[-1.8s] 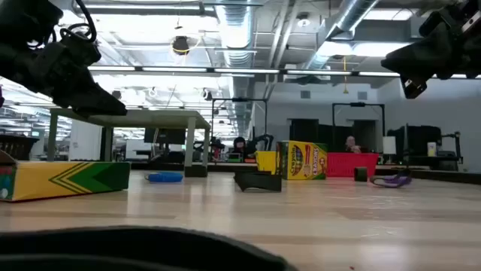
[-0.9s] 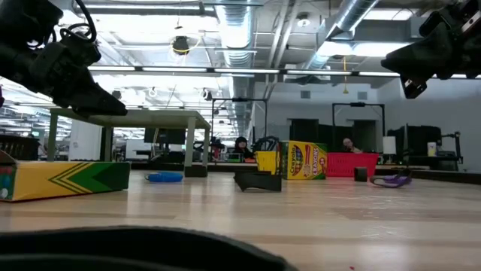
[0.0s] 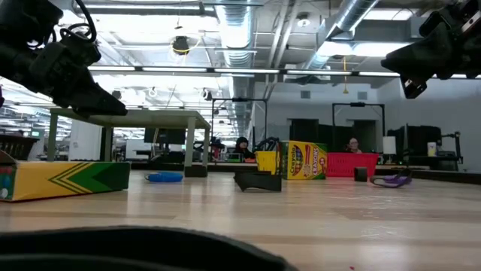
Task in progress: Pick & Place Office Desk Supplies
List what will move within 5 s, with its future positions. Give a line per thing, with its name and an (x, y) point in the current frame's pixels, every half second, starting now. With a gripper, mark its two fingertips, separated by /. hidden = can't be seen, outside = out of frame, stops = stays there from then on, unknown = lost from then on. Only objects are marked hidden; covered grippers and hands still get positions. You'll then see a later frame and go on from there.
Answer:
robot's left gripper: (127, 114)/(125, 110) (140, 58)/(138, 43) (142, 26)/(138, 11) (152, 34)/(150, 19) outside (230, 2)/outside (236, 22)/(242, 1) (282, 54)/(298, 44) (282, 121)/(297, 119) (272, 141)/(286, 143) (272, 153)/(283, 155)
robot's right gripper: (386, 58)/(382, 64) (386, 58)/(382, 64) (386, 57)/(382, 62) outside outside outside outside outside outside outside outside

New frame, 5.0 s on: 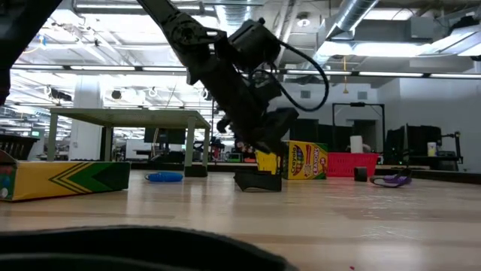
yellow and green crayon box: (302, 160) (305, 154) (308, 148) (291, 91) (214, 15) (34, 15) hidden hidden hidden hidden hidden
robot's left gripper: (272, 153)/(283, 155) (277, 160)/(282, 161) (302, 134)/(302, 134) (289, 48)/(289, 48) outside outside outside outside outside outside outside

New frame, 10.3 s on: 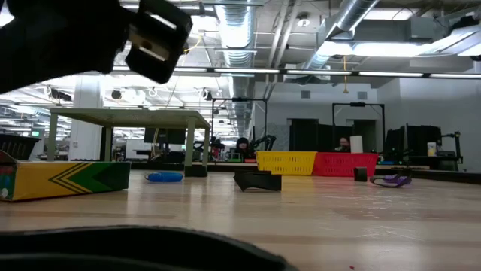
crayon box with green and blue back: hidden hidden hidden hidden hidden (15, 58) (87, 25) (150, 42) (102, 53) (49, 55) (17, 56)
robot's left gripper: outside outside outside outside outside outside outside (154, 16)/(154, 16) (103, 17)/(103, 17) (41, 2)/(41, 2) outside

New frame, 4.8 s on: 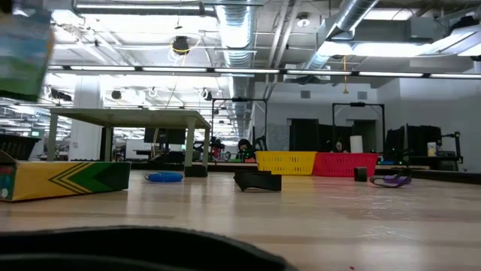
robot's left gripper: (3, 11)/(3, 11) outside outside outside outside outside outside outside outside (27, 114)/outside (19, 147)/outside

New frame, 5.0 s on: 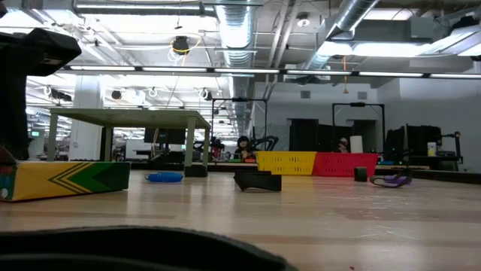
yellow and green crayon box: (60, 179) (62, 179) (41, 86) (88, 87) (58, 89) (25, 86) (7, 86) (1, 89) hidden hidden hidden
robot's left gripper: (19, 147)/outside (7, 149)/(7, 149) (84, 41)/(84, 41) (106, 52)/(106, 52) (77, 55)/(77, 55) (41, 48)/(41, 48) (15, 47)/(15, 47) (1, 44)/(1, 44) outside outside outside

